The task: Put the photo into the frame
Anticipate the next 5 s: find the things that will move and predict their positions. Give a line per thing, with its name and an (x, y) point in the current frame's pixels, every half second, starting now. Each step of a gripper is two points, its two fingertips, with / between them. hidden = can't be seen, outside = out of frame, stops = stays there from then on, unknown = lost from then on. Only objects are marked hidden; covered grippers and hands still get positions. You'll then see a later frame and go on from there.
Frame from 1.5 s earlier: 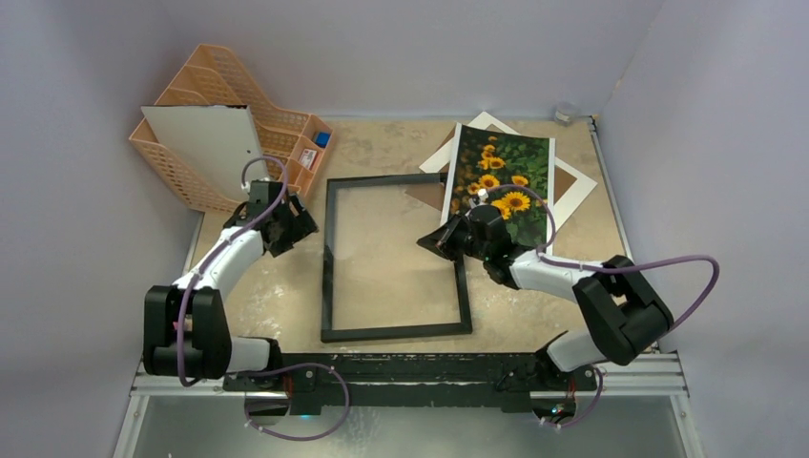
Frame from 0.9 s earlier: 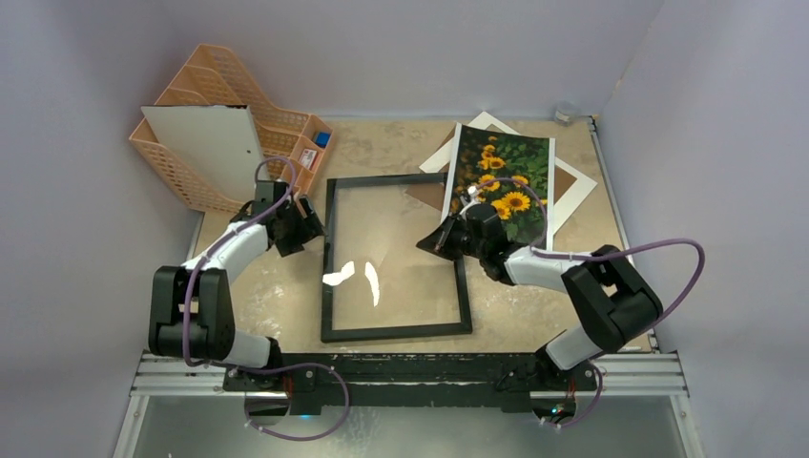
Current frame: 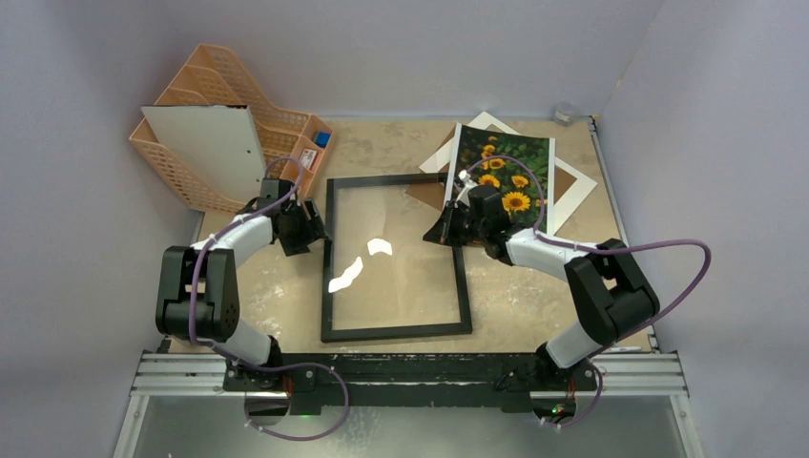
robot's right gripper: (424, 237)/(424, 237) (427, 241)/(427, 241) (426, 242)/(426, 242) (421, 245)/(421, 245) (418, 253)/(418, 253) (418, 260)/(418, 260) (417, 252)/(417, 252) (419, 261)/(419, 261) (422, 265)/(422, 265) stops

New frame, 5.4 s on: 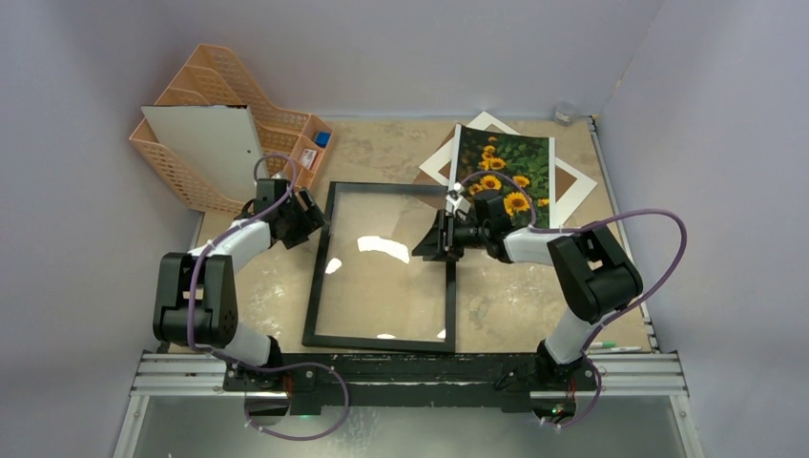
clear plastic sheet: (384, 264) (383, 263) (383, 263) (383, 263) (383, 264) (384, 263) (388, 261) (390, 258) (389, 256) (388, 256) (389, 235)
robot's left gripper: (308, 236)/(329, 222) (305, 244)/(325, 228) (306, 248)/(325, 233) (307, 251)/(325, 237) (310, 250)/(328, 235) (318, 247)/(327, 238) (322, 239)/(328, 232) (323, 235)/(330, 226) (320, 236)/(336, 221) (314, 236)/(330, 222) (289, 240)/(307, 224)
robot's right gripper: (413, 253)/(422, 257) (418, 250)/(419, 250) (417, 254)/(417, 254) (418, 257)/(418, 257) (418, 257)/(418, 257) (421, 262)/(421, 262) (426, 255)/(426, 255) (429, 250)/(429, 250) (429, 247)/(429, 247) (426, 247)/(426, 247) (406, 219)/(406, 219)

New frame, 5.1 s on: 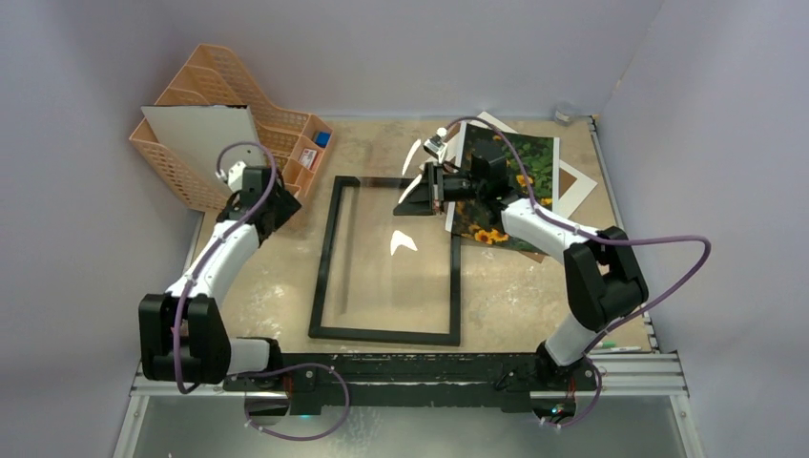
clear plastic sheet: (389, 228) (383, 221) (385, 243) (387, 258) (388, 259) (389, 261) stops
robot's left gripper: (273, 224)/(292, 207) (245, 218)/(267, 198) (281, 229)/(303, 212) (300, 234)/(320, 218) (306, 237)/(326, 221) (311, 238)/(330, 222) (314, 236)/(332, 221) (312, 239)/(330, 224) (312, 243)/(331, 228) stops
robot's right gripper: (394, 211)/(394, 211) (385, 213)/(385, 213) (414, 240)/(414, 240) (422, 253)/(422, 253) (428, 256)/(428, 256) (428, 257)/(428, 257) (428, 259)/(430, 260) (429, 253)/(429, 253) (431, 256)/(431, 256) (426, 260)/(426, 260) (424, 258)/(424, 258)

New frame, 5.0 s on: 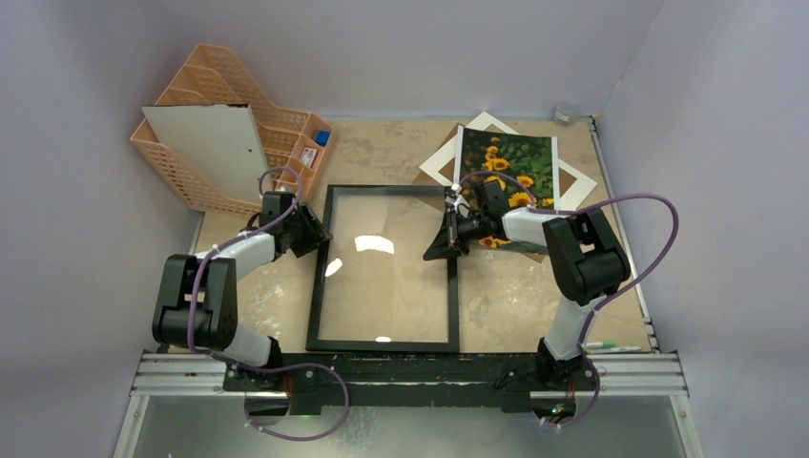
clear plastic sheet: (384, 266) (384, 266) (384, 268) (381, 268) (380, 268) (380, 268) (380, 266) (381, 265) (382, 263) (388, 251) (393, 244)
robot's right gripper: (424, 258)/(424, 258) (421, 257)/(421, 257) (425, 265)/(425, 265) (420, 265)/(420, 265) (415, 261)/(423, 264) (419, 250)/(425, 251) (422, 253)/(422, 253) (425, 251)/(425, 251) (421, 249)/(421, 249) (430, 243)/(430, 243) (442, 220)/(442, 220)

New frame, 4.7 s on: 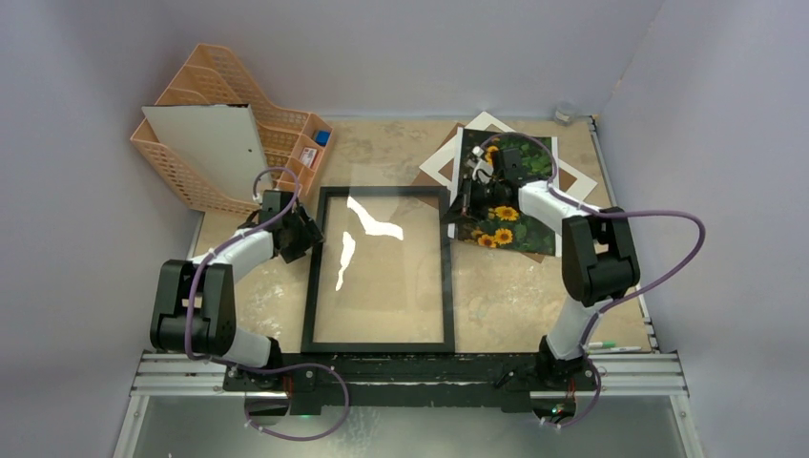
black picture frame: (380, 268) (380, 268) (380, 268) (381, 268) (390, 263) (398, 258) stops
clear plastic sheet: (393, 240) (393, 248) (406, 244) (426, 212) (443, 184) (451, 181) (439, 192) (405, 207) (392, 234) (394, 248) (399, 254)
robot's left gripper: (304, 251)/(323, 238) (305, 248)/(324, 235) (306, 244)/(325, 231) (312, 239)/(325, 231) (324, 231)/(334, 225) (334, 225)/(343, 219) (323, 222)/(342, 209) (264, 226)/(284, 209) (248, 241)/(269, 221) (273, 245)/(296, 228) (287, 245)/(311, 227)
robot's right gripper: (441, 222)/(441, 222) (447, 222)/(447, 222) (461, 231)/(461, 231) (469, 220)/(469, 220) (469, 140)/(469, 140) (469, 143)/(469, 143) (458, 150)/(458, 150) (388, 177)/(388, 177) (395, 215)/(395, 215) (414, 234)/(414, 234) (433, 241)/(433, 241)

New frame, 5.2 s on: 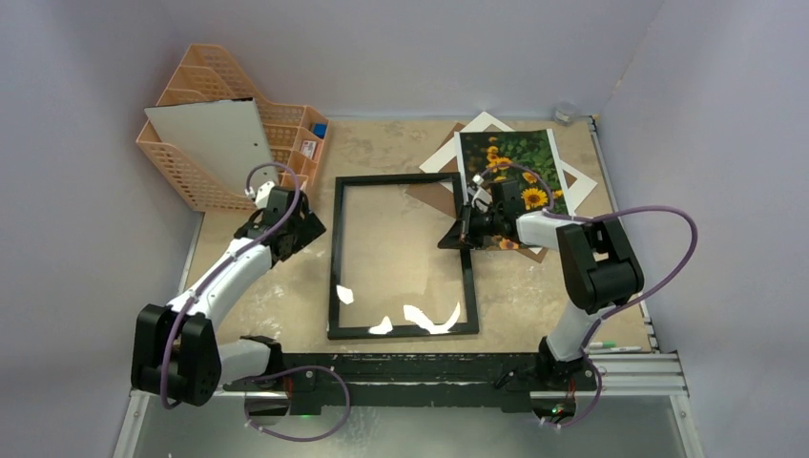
robot's left gripper: (295, 246)/(319, 229) (302, 247)/(325, 231) (307, 249)/(330, 234) (312, 251)/(335, 237) (314, 252)/(336, 238) (319, 252)/(338, 240) stops
robot's right gripper: (438, 245)/(438, 245) (438, 240)/(438, 240) (439, 238)/(439, 238) (439, 234)/(439, 234) (438, 231)/(438, 231) stops

